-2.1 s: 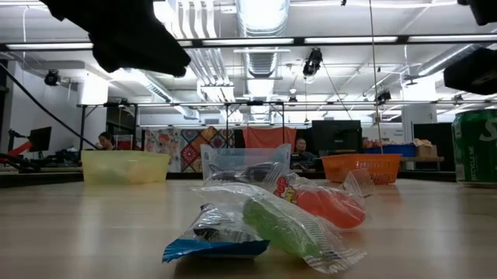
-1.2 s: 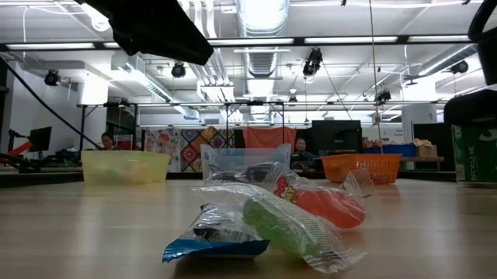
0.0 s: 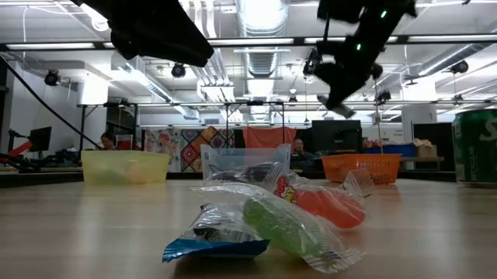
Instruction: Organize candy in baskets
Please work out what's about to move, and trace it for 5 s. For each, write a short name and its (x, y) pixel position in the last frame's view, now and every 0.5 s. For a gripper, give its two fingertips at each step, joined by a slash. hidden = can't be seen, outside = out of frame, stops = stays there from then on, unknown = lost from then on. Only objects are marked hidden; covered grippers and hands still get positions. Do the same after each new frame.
silver wrapped snack bar: (335, 106) (341, 138) (344, 157) stops
red jelly candy in clear wrapper: (322, 200) (322, 200) (322, 200) (322, 200) (322, 200) (323, 200) (330, 200) (339, 198) stops
green jelly candy in clear wrapper: (281, 226) (281, 226) (281, 226) (281, 226) (281, 226) (284, 226) (306, 229) (334, 235) stops
robot's left gripper: (204, 63)/(209, 56) (204, 63)/(209, 56) (199, 69)/(202, 57) (195, 80)/(199, 66) (220, 104)/(218, 91) (223, 175)/(214, 182) (247, 181)/(241, 186) (263, 177)/(262, 179) (252, 167)/(249, 166) (205, 106)/(200, 104) (207, 107)/(204, 107)
robot's right gripper: (330, 106)/(331, 106) (340, 149)/(347, 148) (326, 112)/(331, 116) (340, 66)/(337, 76) (406, 72)/(391, 85) (391, 65)/(376, 80) (390, 66)/(376, 80) (389, 64)/(375, 78) (392, 79)/(379, 94) (477, 126)/(436, 136) (424, 136)/(375, 154)

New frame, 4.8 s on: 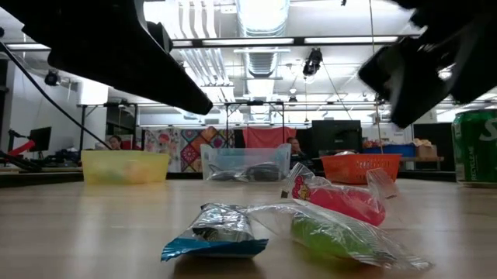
red jelly candy in clear wrapper: (339, 198) (337, 199) (320, 170) (279, 56) (256, 23) (204, 56) (152, 90) (138, 118) (124, 146) hidden hidden
robot's left gripper: (206, 108)/(202, 107) (210, 106)/(208, 106) (214, 101)/(214, 100) (245, 38)/(250, 29) (247, 43)/(256, 38) (256, 56)/(257, 55) (145, 95)/(146, 95) (127, 135)/(128, 136) (116, 135)/(124, 141) (160, 102)/(168, 101) (172, 31)/(176, 19)
robot's right gripper: (450, 101)/(399, 124) (393, 183)/(351, 191) (333, 205)/(325, 205) (289, 61)/(289, 61) (269, 34)/(269, 34) (266, 49)/(263, 57) (275, 57)/(283, 66) (274, 59)/(282, 69) (283, 44)/(285, 62) (488, 119)/(481, 132) outside

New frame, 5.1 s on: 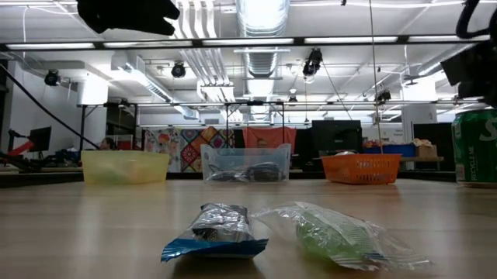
green jelly candy in clear wrapper: hidden hidden hidden (368, 16) (335, 5) (337, 6) (277, 37) (206, 73) (116, 115) hidden hidden
robot's left gripper: (173, 31)/(177, 18) (178, 39)/(183, 28) (198, 40)/(200, 27) outside outside outside outside (201, 61)/(201, 61) (119, 116)/(119, 116) (129, 142)/(130, 143) (169, 127)/(171, 127)
robot's right gripper: outside outside outside (356, 4)/(355, 5) outside outside outside (297, 26)/(298, 42) (296, 30)/(298, 45) (291, 39)/(294, 53) (302, 56)/(289, 71)

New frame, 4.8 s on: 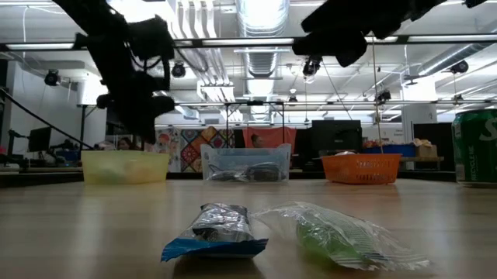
blue and silver snack bar: (218, 232) (218, 232) (216, 232) (201, 215) (189, 201) (192, 199) (194, 198) (280, 135) (342, 139) (359, 153) (362, 155)
robot's left gripper: (147, 142)/(150, 143) (163, 55)/(165, 51) (140, 31)/(141, 26) (143, 40)/(144, 36) (146, 19)/(147, 14) (148, 26)/(148, 21) (152, 7)/(153, 2) outside outside outside outside
robot's right gripper: (302, 31)/(294, 51) (269, 92)/(252, 104) (194, 200)/(183, 186) (181, 180)/(193, 173) (203, 178)/(188, 172) (201, 232)/(189, 227) (199, 196)/(194, 197) (275, 123)/(274, 125) (355, 136)/(359, 135) (348, 139)/(354, 139) (351, 102)/(354, 110)

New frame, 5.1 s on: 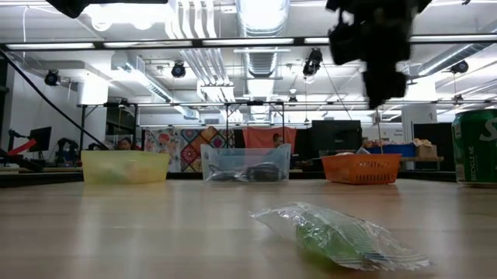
pale green jelly candy in clear wrapper: hidden hidden hidden hidden hidden (388, 56) (298, 17) (247, 2) (247, 2) (197, 47) (144, 101)
robot's left gripper: outside outside outside outside outside outside (234, 20)/outside (245, 7)/outside (252, 4)/outside (218, 41)/(219, 40) (130, 114)/(131, 114)
robot's right gripper: (368, 97)/(370, 107) outside outside outside outside (373, 53)/(373, 54) outside outside outside outside/(267, 21) (277, 38)/(282, 55)

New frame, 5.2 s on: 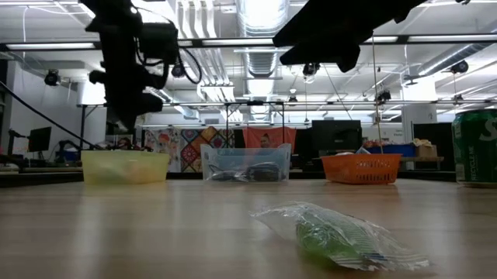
brown Hershey's chocolate bar: hidden hidden hidden hidden hidden hidden hidden (482, 10) (478, 15) (473, 19) (471, 22)
robot's left gripper: (128, 125)/(128, 126) (123, 128)/(128, 132) (175, 93)/(178, 92) (176, 40)/(178, 33) (183, 51)/(186, 45) (187, 48)/(190, 42) (206, 38)/(208, 27) outside outside outside outside
robot's right gripper: (276, 45)/(281, 61) (294, 72)/(297, 86) (400, 116)/(394, 140) outside outside outside outside outside outside outside outside

